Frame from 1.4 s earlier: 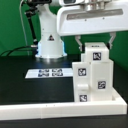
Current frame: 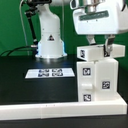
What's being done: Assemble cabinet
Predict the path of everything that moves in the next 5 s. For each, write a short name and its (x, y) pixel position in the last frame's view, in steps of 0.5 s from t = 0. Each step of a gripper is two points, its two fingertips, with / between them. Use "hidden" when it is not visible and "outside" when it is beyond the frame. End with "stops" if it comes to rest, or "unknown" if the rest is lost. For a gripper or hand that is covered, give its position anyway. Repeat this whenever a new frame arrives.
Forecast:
gripper: (95, 49)/(107, 50) (99, 49)/(103, 51) (102, 48)/(100, 51) (103, 44)/(102, 47) (105, 35)/(106, 36) (99, 38)/(119, 36) (96, 39)/(124, 35) (93, 41)/(123, 36) (97, 42)/(118, 37) (98, 44)/(109, 39) (100, 48)/(103, 43)

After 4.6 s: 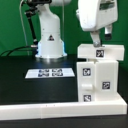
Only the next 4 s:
white cabinet top: (101, 52) (101, 52) (101, 52) (101, 52) (99, 52) (98, 52) (96, 52) (94, 53) (94, 53)
white cabinet body with doors: (98, 81) (98, 81) (98, 81) (98, 81) (95, 81) (92, 81) (88, 80) (86, 81) (86, 81)
gripper: (99, 45)/(108, 39) (100, 50)/(102, 44) (97, 53)/(102, 47) (97, 52)/(102, 48) (90, 52)/(105, 48) (90, 51)/(110, 49) (89, 50)/(108, 50) (84, 50)/(112, 49) (86, 39)/(115, 38)

